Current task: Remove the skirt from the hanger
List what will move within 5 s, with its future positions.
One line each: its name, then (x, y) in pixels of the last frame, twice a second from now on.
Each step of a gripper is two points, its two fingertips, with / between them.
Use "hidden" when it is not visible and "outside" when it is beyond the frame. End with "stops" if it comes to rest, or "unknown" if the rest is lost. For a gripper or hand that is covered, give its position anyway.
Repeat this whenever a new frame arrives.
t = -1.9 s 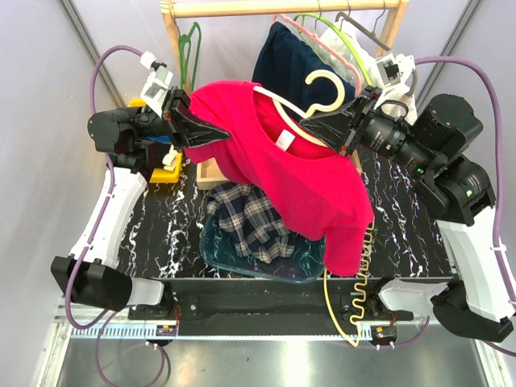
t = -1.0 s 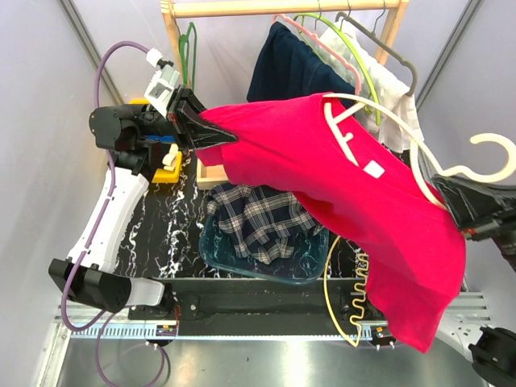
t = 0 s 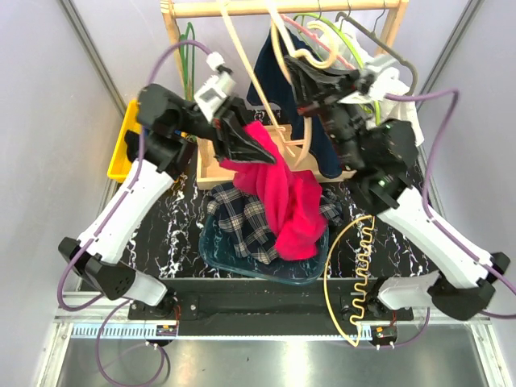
red shirt: (282, 193) (251, 181) (192, 175) (211, 210) (238, 176) (243, 166) (262, 155) (264, 196) (264, 216) (264, 222) (264, 223)
cream plastic hanger: (278, 73) (444, 84) (459, 143) (425, 178) (402, 188) (390, 189) (387, 189) (389, 191) (381, 207) (397, 236) (400, 240)
white skirt: (373, 90) (373, 90) (373, 90) (373, 90) (371, 90) (367, 90) (366, 89) stops
robot's left gripper: (277, 156)/(276, 159) (208, 111)/(208, 113) (180, 142)/(180, 146) (216, 104)/(215, 108) (220, 102)/(220, 105) (238, 50)/(239, 54) (269, 13)/(270, 15) (260, 149)/(261, 168) (253, 169)/(255, 206) (252, 123)/(261, 161) (228, 101)/(242, 129)
robot's right gripper: (294, 54)/(295, 54) outside (478, 146)/(479, 146) (442, 170)/(443, 170) (412, 177)/(413, 178) (403, 176)/(404, 176) (400, 175)/(400, 175) (402, 175)/(403, 176) (389, 181)/(401, 186) (405, 140)/(431, 157) (307, 26)/(344, 26)

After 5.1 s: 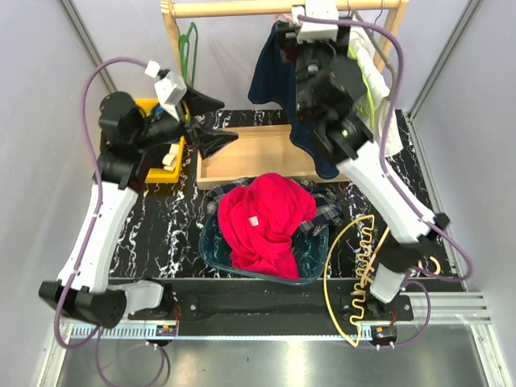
dark blue denim skirt: (303, 92) (303, 92) (303, 92) (292, 83) (281, 78) (280, 81) (292, 103) (297, 141) (292, 149) (293, 149) (290, 153)
pink hanger: (318, 52) (318, 52) (318, 52) (312, 48) (307, 51) (311, 54) (315, 76) (324, 105) (324, 114) (320, 113) (320, 117)
robot's left gripper: (225, 104)/(238, 133) (214, 108)/(228, 138) (215, 110)/(229, 140) (215, 110)/(230, 140) (216, 109)/(230, 139) (216, 109)/(230, 139) (216, 106)/(231, 135) (206, 93)/(224, 117) (230, 90)/(233, 112) (241, 110)/(238, 138) (215, 78)/(217, 111)
robot's right gripper: (299, 21)/(335, 18) (318, 7)/(349, 4) (302, 33)/(327, 30) (295, 39)/(311, 38) (299, 41)/(299, 41) (305, 25)/(305, 25) (310, 82)/(310, 82) (323, 106)/(323, 106) (328, 108)/(328, 108) (323, 106)/(323, 106) (324, 110)/(324, 110)

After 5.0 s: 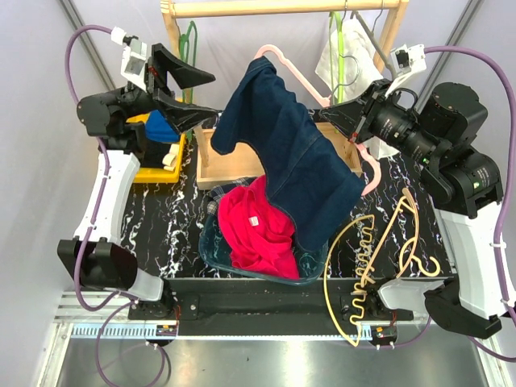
dark blue denim skirt: (290, 153) (290, 148) (287, 151) (264, 155) (229, 135) (235, 165) (266, 206) (269, 210) stops
pink hanger: (320, 117) (321, 113) (316, 114) (311, 142) (324, 169) (363, 179) (407, 209) (387, 222) (366, 241) (363, 245) (358, 243)
robot's left gripper: (215, 78)/(218, 110) (226, 104)/(228, 127) (254, 120)/(252, 134) (243, 109)/(243, 110) (191, 66)/(191, 67) (235, 103)/(235, 104) (262, 170)/(262, 171) (240, 153)/(244, 183) (222, 97)/(237, 137) (230, 105)/(245, 138) (223, 113)/(239, 147)
robot's right gripper: (324, 110)/(324, 110) (326, 107)/(326, 107) (321, 106)/(321, 106) (315, 132)/(315, 132) (321, 173)/(321, 173) (374, 183)/(374, 183) (431, 212)/(431, 212) (396, 213)/(400, 217) (379, 184)/(398, 198) (341, 14)/(371, 21) (320, 30)/(346, 33)

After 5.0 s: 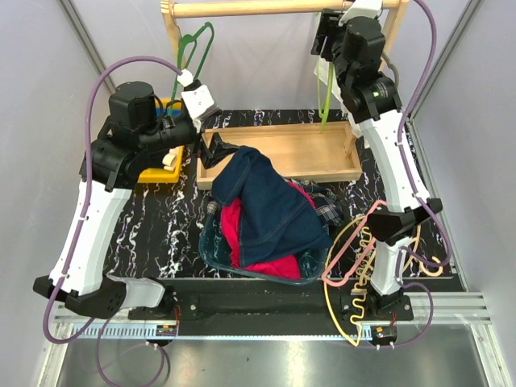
white skirt: (361, 87) (361, 87) (359, 87) (352, 75) (353, 73) (352, 68) (352, 101) (356, 178) (346, 211) (326, 159) (320, 151)
grey hanger: (373, 52) (375, 52) (373, 52) (369, 52) (368, 49) (370, 46) (375, 82) (382, 167) (379, 216) (369, 162) (363, 149)
lime green hanger: (327, 65) (335, 65) (342, 65) (337, 63) (336, 64) (331, 63) (337, 64) (331, 64) (336, 59) stops
robot's left gripper: (223, 113)/(239, 147) (224, 114)/(240, 148) (223, 113)/(239, 147) (221, 110)/(238, 145) (220, 111)/(237, 146) (222, 110)/(239, 145) (223, 108)/(240, 143) (238, 103)/(253, 136) (263, 104)/(271, 134) (268, 103)/(273, 135) (281, 97)/(283, 119)
robot's right gripper: (320, 30)/(346, 33) outside/(431, 4) (376, 25)/(401, 32) (365, 37)/(380, 43) (367, 43)/(367, 43) (369, 31)/(369, 31) (376, 92)/(376, 92) (378, 167)/(378, 167) (387, 212)/(387, 212) (377, 161)/(377, 161) (370, 155)/(370, 155)

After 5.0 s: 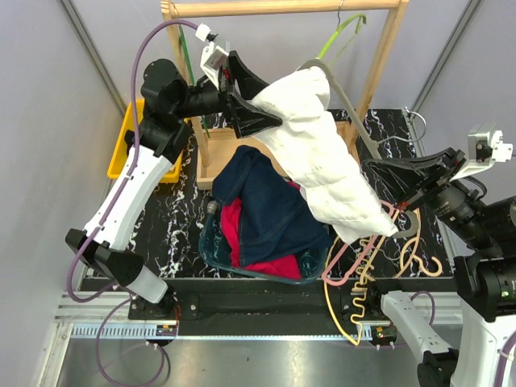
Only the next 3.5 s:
white skirt: (321, 152) (303, 147) (223, 76) (219, 121) (279, 162) (270, 193) (265, 193) (258, 197)
grey hanger: (363, 148) (358, 153) (399, 174) (420, 187) (399, 203) (382, 223) (364, 229) (364, 229)
lime green hanger: (332, 60) (338, 64) (354, 55) (331, 66) (333, 66) (354, 63) (344, 62) (338, 68)
dark green hanger: (193, 74) (193, 74) hidden (193, 73) (203, 66) (191, 72) (203, 70) (200, 74)
robot's left gripper: (280, 94)/(282, 120) (277, 89)/(276, 90) outside (218, 44)/(219, 45) (245, 120)/(245, 121) (245, 169)/(249, 194) (230, 118)/(240, 155) (149, 87)/(183, 112)
robot's right gripper: (371, 156)/(371, 156) (364, 157)/(364, 157) (403, 176)/(403, 176) (422, 189)/(422, 189) (403, 200)/(403, 200) (392, 192)/(407, 204) (387, 157)/(414, 175) (356, 105)/(381, 115)

